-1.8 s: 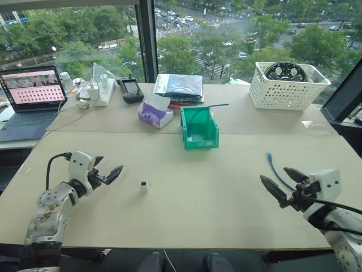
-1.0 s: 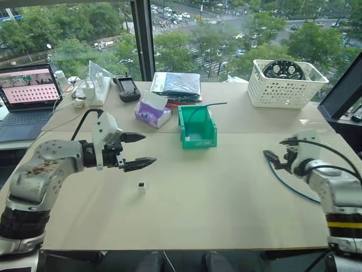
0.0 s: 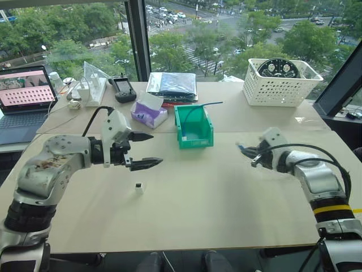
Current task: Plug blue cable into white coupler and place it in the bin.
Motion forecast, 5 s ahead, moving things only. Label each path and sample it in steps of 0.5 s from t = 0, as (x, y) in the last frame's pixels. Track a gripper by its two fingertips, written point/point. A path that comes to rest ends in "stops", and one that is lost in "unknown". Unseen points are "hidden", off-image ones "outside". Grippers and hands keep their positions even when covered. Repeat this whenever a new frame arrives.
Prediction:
blue network cable: (268, 160) (221, 171) (219, 167) (218, 166) (220, 166) (221, 167) (223, 164) (229, 162) (232, 163) (232, 158) (240, 137)
left gripper: (154, 137)/(163, 160) (168, 156)/(171, 181) (190, 166)/(190, 191) (194, 165)/(192, 188) (197, 170)/(195, 187) (195, 172)/(194, 179) (201, 168)/(200, 172) (210, 166)/(210, 170) (213, 166)/(213, 170) (212, 161)/(215, 170) (171, 140)/(181, 157)
right gripper: (242, 151)/(244, 148) (196, 182)/(196, 178) (210, 184)/(213, 165) (215, 186)/(221, 164) (219, 185)/(230, 165) (220, 184)/(232, 166) (215, 176)/(218, 165) (217, 170)/(211, 155) (218, 168)/(213, 155) (218, 164)/(216, 157) (225, 144)/(223, 139)

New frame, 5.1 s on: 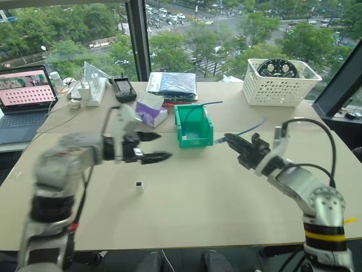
blue network cable: (242, 133) (241, 129) (240, 126) (238, 125) (236, 128) (234, 131) (233, 132) (233, 132) (234, 132) (235, 132) (239, 131)
white coupler: (143, 186) (143, 183) (144, 180) (145, 178) (145, 178) (145, 178) (145, 178) (145, 178) (149, 178) (154, 178) (163, 181)
left gripper: (161, 135)/(173, 154) (148, 158)/(165, 169) (135, 180)/(156, 184) (131, 182)/(155, 184) (132, 172)/(156, 173) (134, 162)/(158, 162) (138, 161)/(162, 162) (141, 165)/(164, 165) (145, 171)/(162, 171) (151, 176)/(158, 176) (161, 179)/(166, 181)
right gripper: (227, 139)/(225, 134) (225, 138)/(223, 133) (224, 137)/(221, 132) (222, 136)/(220, 132) (220, 138)/(218, 134) (218, 141)/(216, 135) (217, 142)/(216, 136) (218, 142)/(216, 137) (219, 142)/(217, 137) (219, 142)/(218, 137) (223, 141)/(221, 136)

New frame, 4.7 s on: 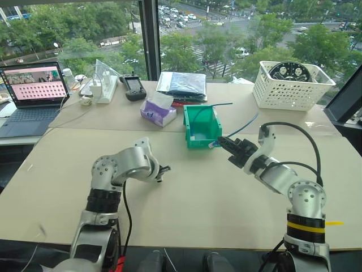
blue network cable: (235, 132) (242, 130) (249, 128) (252, 135) (241, 148) (238, 156) (238, 159) (238, 161) (239, 161) (238, 159) (236, 158)
white coupler: (159, 178) (165, 182) (172, 187) (183, 170) (202, 171) (204, 172) (205, 175) (205, 175) (206, 175) (206, 176) (207, 178)
left gripper: (156, 177)/(162, 177) (165, 180)/(169, 184) (174, 183)/(177, 192) (184, 166)/(187, 173) (205, 167)/(207, 174) (206, 169)/(209, 175) (207, 171)/(211, 177) (208, 171)/(211, 178) (208, 172)/(211, 178) stops
right gripper: (219, 142)/(218, 137) (225, 140)/(223, 135) (231, 138)/(228, 133) (232, 146)/(230, 140) (220, 158)/(218, 152) (218, 167)/(216, 161) (218, 169)/(216, 164) (218, 171)/(217, 166) stops

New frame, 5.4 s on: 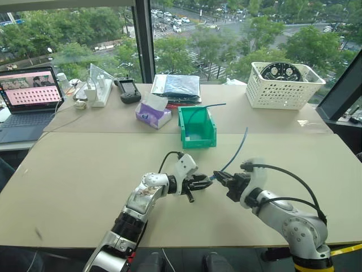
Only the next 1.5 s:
blue network cable: (233, 157) (228, 136) (222, 110) (217, 85)
white coupler: (207, 180) (205, 163) (203, 141) (201, 119)
left gripper: (208, 176)/(213, 182) (198, 167)/(206, 176) (185, 156)/(198, 168) (173, 145)/(189, 159)
right gripper: (216, 176)/(214, 171) (212, 158)/(210, 153) (209, 137)/(207, 131) (205, 115)/(204, 108)

